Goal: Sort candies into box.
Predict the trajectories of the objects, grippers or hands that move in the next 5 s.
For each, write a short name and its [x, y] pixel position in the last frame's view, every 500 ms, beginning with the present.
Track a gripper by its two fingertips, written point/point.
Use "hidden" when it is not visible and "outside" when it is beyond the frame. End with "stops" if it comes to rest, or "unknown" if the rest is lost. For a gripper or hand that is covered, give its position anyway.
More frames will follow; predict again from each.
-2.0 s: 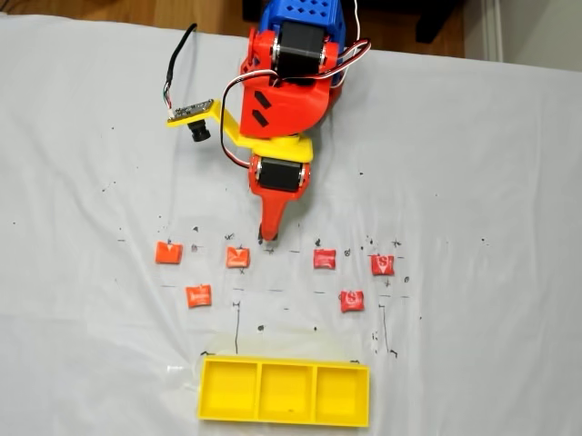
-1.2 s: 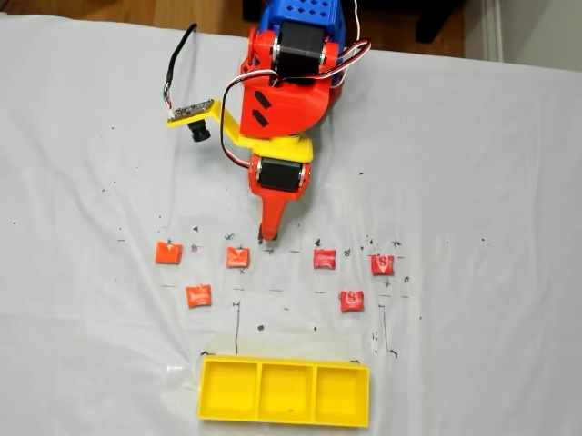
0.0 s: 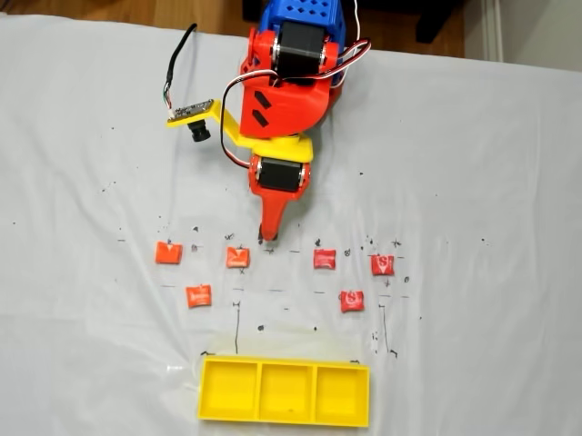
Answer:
gripper: [291, 235]/[291, 235] [294, 235]/[294, 235] [324, 210]/[324, 210] [361, 199]/[361, 199] [421, 223]/[421, 223] [426, 259]/[398, 263] [432, 267]/[379, 276] [433, 271]/[373, 283] [431, 279]/[367, 293] [424, 277]/[408, 281] [423, 309]/[404, 313]

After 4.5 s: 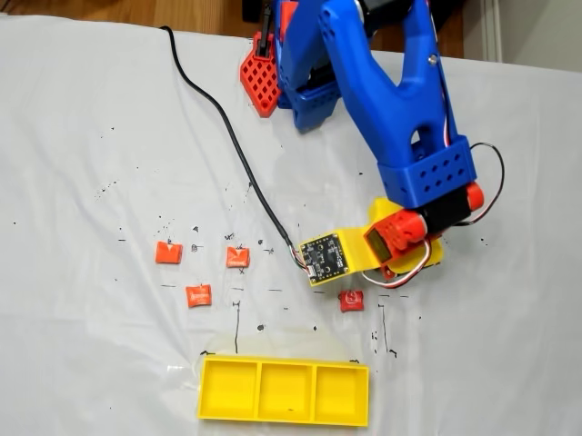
red wrapped candy: hidden hidden hidden [344, 386] hidden hidden hidden [340, 398] stops
gripper: [424, 277]/[408, 281] [423, 309]/[404, 313] [396, 375]/[374, 376] [383, 413]/[361, 412] [388, 417]/[368, 417] [388, 417]/[324, 416] [385, 406]/[361, 406] [383, 337]/[383, 337] [386, 305]/[326, 316] [382, 311]/[333, 321] [391, 324]/[341, 334]

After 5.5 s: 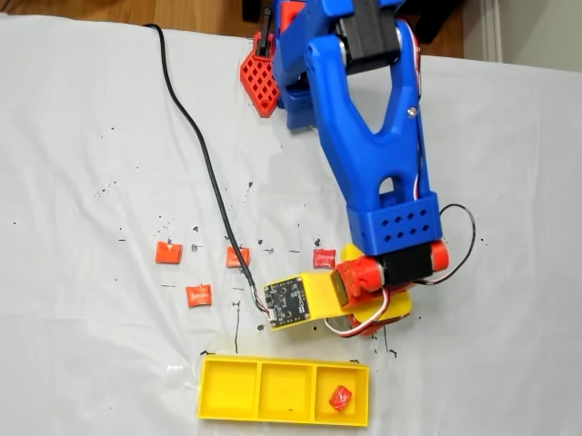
red wrapped candy: hidden hidden [312, 372] [285, 391] hidden hidden hidden [281, 379] stops
gripper: [395, 329]/[356, 338] [395, 322]/[381, 325] [366, 367]/[349, 369] [323, 411]/[306, 411] [324, 430]/[307, 430] [324, 422]/[253, 424] [324, 419]/[285, 421] [338, 344]/[337, 344] [348, 273]/[331, 277] [351, 267]/[292, 284] [358, 273]/[300, 291]

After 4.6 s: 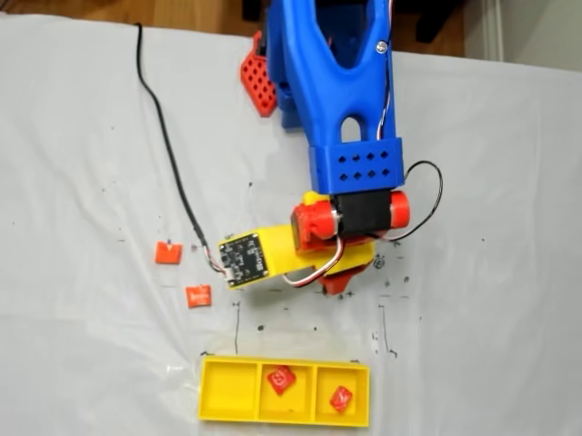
gripper: [352, 266]/[294, 284] [357, 274]/[300, 292] [359, 282]/[338, 289] [352, 272]/[337, 276] [309, 326]/[290, 327] [256, 401]/[236, 400] [255, 415]/[237, 415] [262, 416]/[244, 416] [264, 412]/[188, 412] [262, 393]/[261, 393] [254, 331]/[254, 331]

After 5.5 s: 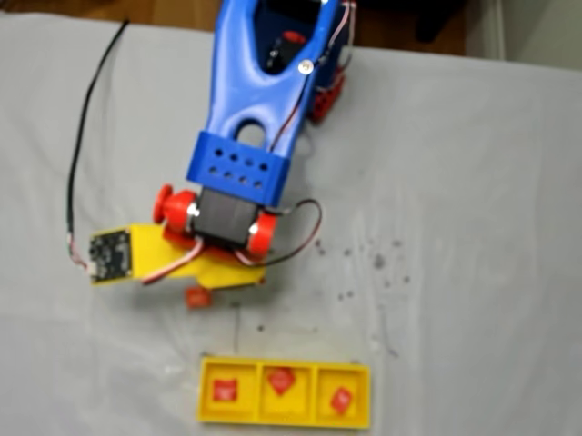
orange wrapped candy: hidden hidden hidden hidden hidden hidden hidden [307, 363] [334, 382] [333, 385] [338, 391]
gripper: [253, 284]/[228, 289] [253, 269]/[193, 282] [250, 266]/[179, 282] [255, 275]/[195, 289] [257, 281]/[234, 287] [259, 268]/[243, 272] [285, 311]/[266, 313] [354, 387]/[332, 388] [376, 414]/[355, 416] [375, 417]/[355, 419] [387, 419]/[368, 422]

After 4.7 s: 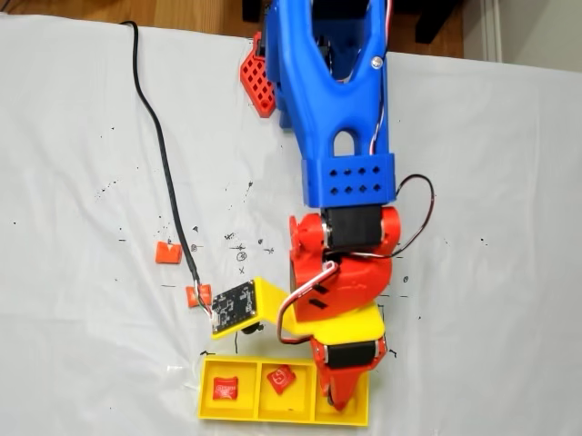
orange wrapped candy: [333, 385] [341, 395] [333, 396] [326, 398] stops
gripper: [374, 418]/[355, 420] [386, 421]/[350, 427] [386, 420]/[330, 430] [354, 380]/[354, 380] [271, 331]/[271, 331] [228, 322]/[198, 331] [216, 305]/[169, 330] [220, 317]/[172, 341] [224, 324]/[174, 350] [225, 317]/[209, 324] [251, 337]/[234, 344]

